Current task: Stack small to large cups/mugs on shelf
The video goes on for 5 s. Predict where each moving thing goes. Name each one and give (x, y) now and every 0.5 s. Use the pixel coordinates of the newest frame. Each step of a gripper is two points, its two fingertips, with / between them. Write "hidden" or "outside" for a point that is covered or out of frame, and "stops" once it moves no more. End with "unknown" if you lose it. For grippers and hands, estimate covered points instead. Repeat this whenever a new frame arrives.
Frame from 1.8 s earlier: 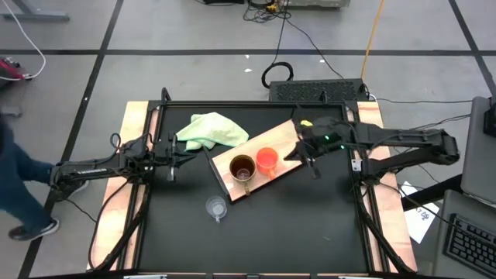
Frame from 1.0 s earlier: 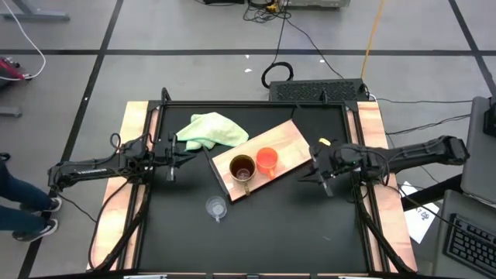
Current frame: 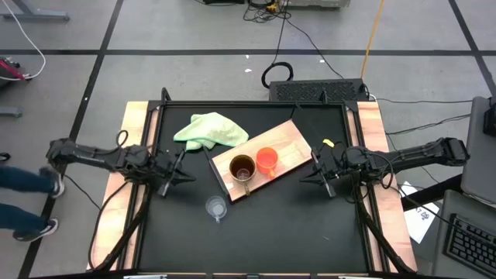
clear plastic cup with handle: (216, 208) (216, 208) (216, 208) (216, 208) (216, 208) (216, 208) (216, 208) (216, 209) (214, 211) (212, 215) (212, 224)
left gripper: (196, 178)/(195, 181) (206, 189)/(202, 195) (211, 191)/(206, 203) (212, 194)/(207, 205) (214, 196)/(208, 205) (217, 197)/(212, 207) (218, 198)/(214, 207) (217, 200)/(215, 206) (215, 202)/(213, 206) (213, 206)/(211, 209) (217, 213)/(215, 216)

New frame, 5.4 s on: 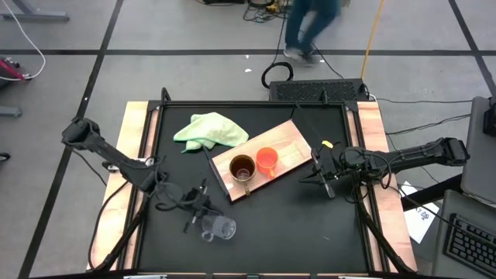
clear plastic cup with handle: (219, 227) (231, 229) (249, 239) (266, 237) (272, 228) (269, 226) (268, 231) (264, 231) (260, 229) stops
left gripper: (224, 213)/(222, 216) (237, 215)/(235, 218) (256, 226)/(254, 228) (272, 226)/(269, 229) (277, 219)/(274, 222) (272, 218)/(270, 221) (272, 224)/(270, 227) (268, 224)/(266, 227) (265, 222)/(262, 225) stops
right gripper: (298, 180)/(299, 181) (298, 180)/(299, 181) (298, 180)/(299, 181) (305, 182)/(306, 184) (313, 187)/(314, 189) stops

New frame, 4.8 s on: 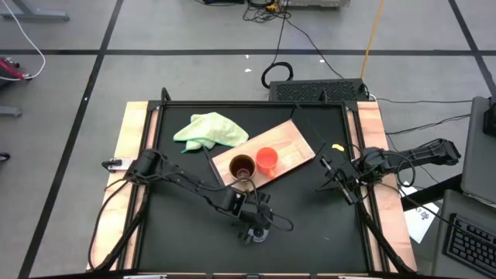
left gripper: (263, 222)/(260, 226) (265, 221)/(258, 228) (265, 225)/(257, 234) (236, 202)/(232, 207) (211, 182)/(210, 184) (202, 173)/(202, 175) (199, 166)/(199, 168) stops
right gripper: (315, 189)/(315, 191) (315, 189)/(315, 191) (313, 190)/(314, 191) (312, 187)/(315, 192) (311, 184)/(315, 192) (310, 182)/(314, 192) (306, 185)/(310, 195) (294, 195)/(300, 205) (282, 205)/(289, 214) (270, 214)/(279, 225) (263, 215)/(272, 226)

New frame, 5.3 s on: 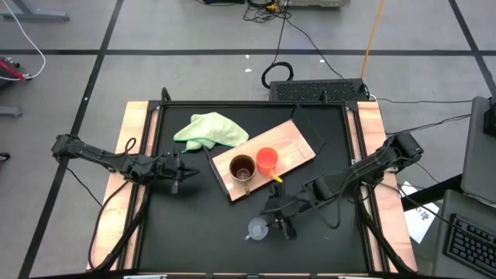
clear plastic cup with handle: (257, 229) (257, 229) (257, 229) (257, 229) (259, 230) (261, 231) (268, 230) (280, 226) (287, 226) (294, 225) (290, 227)
right gripper: (259, 214)/(267, 226) (252, 215)/(259, 226) (252, 215)/(259, 227) (253, 217)/(259, 227) (255, 219)/(260, 227) (258, 221)/(261, 226) (264, 221)/(266, 225) (275, 219)/(277, 222) (282, 218)/(284, 221) (289, 218)/(291, 221) (285, 220)/(289, 224)

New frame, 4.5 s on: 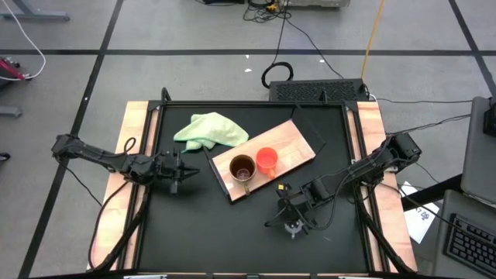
clear plastic cup with handle: (294, 225) (290, 227) (290, 229) (290, 228) (290, 228) (291, 227) (292, 228) (294, 228) (294, 227) (293, 219) (295, 206)
right gripper: (289, 218)/(291, 221) (285, 220)/(289, 224) (283, 221)/(291, 227) (283, 219)/(291, 228) (285, 217)/(291, 227) (288, 215)/(291, 226) (289, 216)/(292, 224) (291, 217)/(293, 223) (292, 216)/(293, 220) (290, 208)/(291, 212) (290, 195)/(292, 199)

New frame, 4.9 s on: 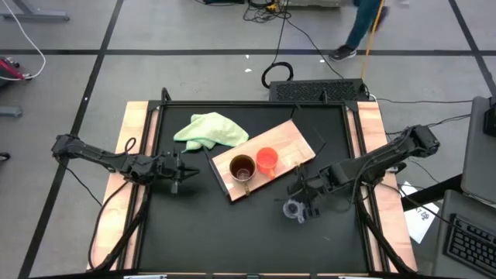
clear plastic cup with handle: (295, 209) (296, 192) (298, 174) (298, 159) (293, 154) (290, 153) stops
right gripper: (290, 198)/(291, 202) (292, 181)/(293, 185) (294, 163)/(295, 167) (294, 148)/(295, 152) (291, 144)/(292, 148) (289, 144)/(291, 148) (288, 145)/(290, 149) (287, 146)/(289, 151) (286, 145)/(290, 152) (287, 142)/(292, 150) (291, 139)/(295, 146)

